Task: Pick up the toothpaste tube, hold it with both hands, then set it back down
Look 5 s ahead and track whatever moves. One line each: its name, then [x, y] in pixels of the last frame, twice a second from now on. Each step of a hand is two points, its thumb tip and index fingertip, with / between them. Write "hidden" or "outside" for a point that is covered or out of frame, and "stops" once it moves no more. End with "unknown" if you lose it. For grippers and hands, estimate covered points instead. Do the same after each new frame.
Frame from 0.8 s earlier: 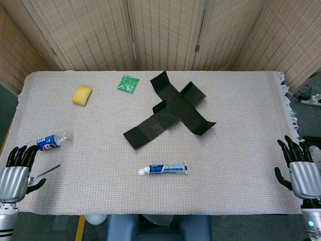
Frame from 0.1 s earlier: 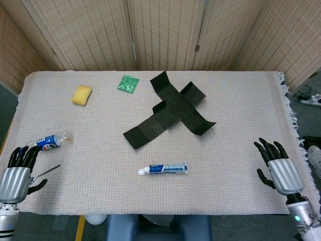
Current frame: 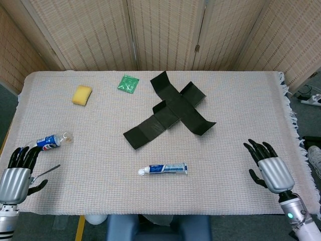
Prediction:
blue and white toothpaste tube: [164, 169] [164, 169] [164, 169] [163, 169] [162, 169] [155, 166] [146, 165] [143, 169] [142, 172] [144, 173] [137, 175]
left robot hand: [48, 180]/[42, 147] [46, 183]/[40, 149] [45, 185]/[39, 151] [45, 185]/[40, 151] [47, 183]/[41, 150] [68, 175]/[65, 141] [96, 173]/[100, 139] [116, 173]/[124, 140] [123, 173]/[132, 140] [124, 173]/[131, 138] [131, 178]/[136, 137]
right robot hand: [250, 170]/[244, 144] [209, 174]/[198, 150] [177, 176]/[165, 157] [166, 175]/[158, 161] [162, 173]/[157, 163] [155, 171]/[153, 160] [148, 171]/[147, 159] [145, 175]/[143, 162] [144, 178]/[142, 165] [144, 179]/[142, 167] [138, 181]/[135, 168]

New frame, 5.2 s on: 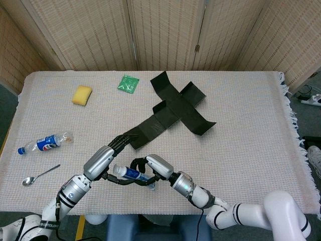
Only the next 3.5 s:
blue and white toothpaste tube: [133, 175] [132, 174] [131, 172] [131, 172] [132, 172] [143, 167] [152, 163] [150, 164]
left robot hand: [134, 181]/[138, 137] [133, 170]/[141, 134] [137, 176]/[143, 139] [137, 176]/[143, 140] [136, 177]/[144, 141] [120, 165]/[123, 132] [101, 160]/[99, 127] [74, 156]/[63, 121]
right robot hand: [134, 181]/[132, 168] [131, 179]/[130, 167] [132, 179]/[129, 165] [132, 180]/[128, 165] [133, 179]/[129, 165] [143, 172]/[139, 160] [164, 162]/[153, 147] [204, 143]/[193, 129]

